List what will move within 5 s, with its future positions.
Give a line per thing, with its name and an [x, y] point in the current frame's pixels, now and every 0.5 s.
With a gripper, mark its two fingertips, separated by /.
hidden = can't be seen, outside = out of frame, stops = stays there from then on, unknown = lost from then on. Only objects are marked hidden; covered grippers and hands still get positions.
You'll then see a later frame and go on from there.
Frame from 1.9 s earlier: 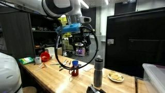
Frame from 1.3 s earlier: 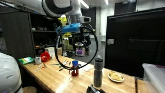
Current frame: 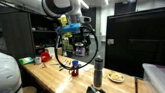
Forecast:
gripper: [87, 52]/[76, 51] [86, 52]/[75, 50] [87, 41]/[79, 38] [99, 36]/[92, 32] [107, 38]/[99, 34] [107, 39]/[99, 36] [105, 42]/[98, 39] [107, 42]/[99, 40] [109, 44]/[101, 42] [111, 48]/[104, 45] [111, 46]/[105, 42]

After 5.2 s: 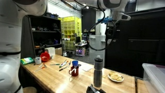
gripper: [112, 45]/[106, 41] [116, 43]/[111, 39] [116, 46]/[111, 42] [113, 49]/[108, 46] [114, 51]/[109, 48] [118, 53]/[111, 49] [128, 53]/[117, 51] [129, 54]/[116, 53] [125, 59]/[112, 59] [122, 62]/[109, 62] [121, 65]/[105, 65]

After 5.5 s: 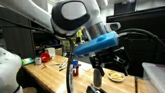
gripper: [126, 75]/[105, 76] [125, 75]/[104, 76] [125, 75]/[104, 76] [125, 75]/[104, 76] [123, 73]/[103, 73] [110, 59]/[94, 60] [101, 56]/[88, 57] [101, 57]/[90, 56] [103, 54]/[93, 53] [103, 50]/[94, 50] [101, 45]/[93, 48]

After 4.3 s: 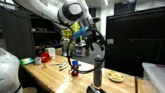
gripper: [103, 51]/[94, 51] [102, 47]/[94, 49] [98, 43]/[92, 47] [93, 41]/[88, 43] [91, 38]/[90, 38] [92, 37]/[92, 39] [93, 37]/[94, 40] [93, 37]/[95, 40] stops

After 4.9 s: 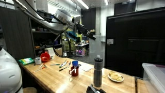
gripper: [93, 36]/[95, 39] [86, 41]/[89, 43] [74, 49]/[77, 49] [65, 56]/[72, 56] [62, 62]/[70, 62] [65, 62]/[74, 61] [72, 58]/[77, 55] [76, 58]/[80, 54] [80, 61]/[83, 57] [82, 65]/[85, 61] [85, 67]/[89, 64]

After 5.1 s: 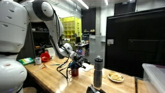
red mug: [75, 72] [75, 72] [75, 72] [77, 72] [78, 71] [80, 70] [86, 72] [87, 76] stops
black-handled scissors: [77, 68] [77, 68] [77, 68] [78, 68] [80, 68] [82, 68] [90, 71] [90, 73] stops
gripper: [86, 68]/[90, 64] [87, 69]/[92, 65] [90, 68]/[94, 64] [93, 67]/[97, 63] [94, 66]/[98, 61] [95, 58]/[99, 54] [93, 57]/[97, 53] [92, 57]/[96, 53] [90, 59]/[94, 54] [87, 62]/[92, 58] [86, 69]/[91, 64]

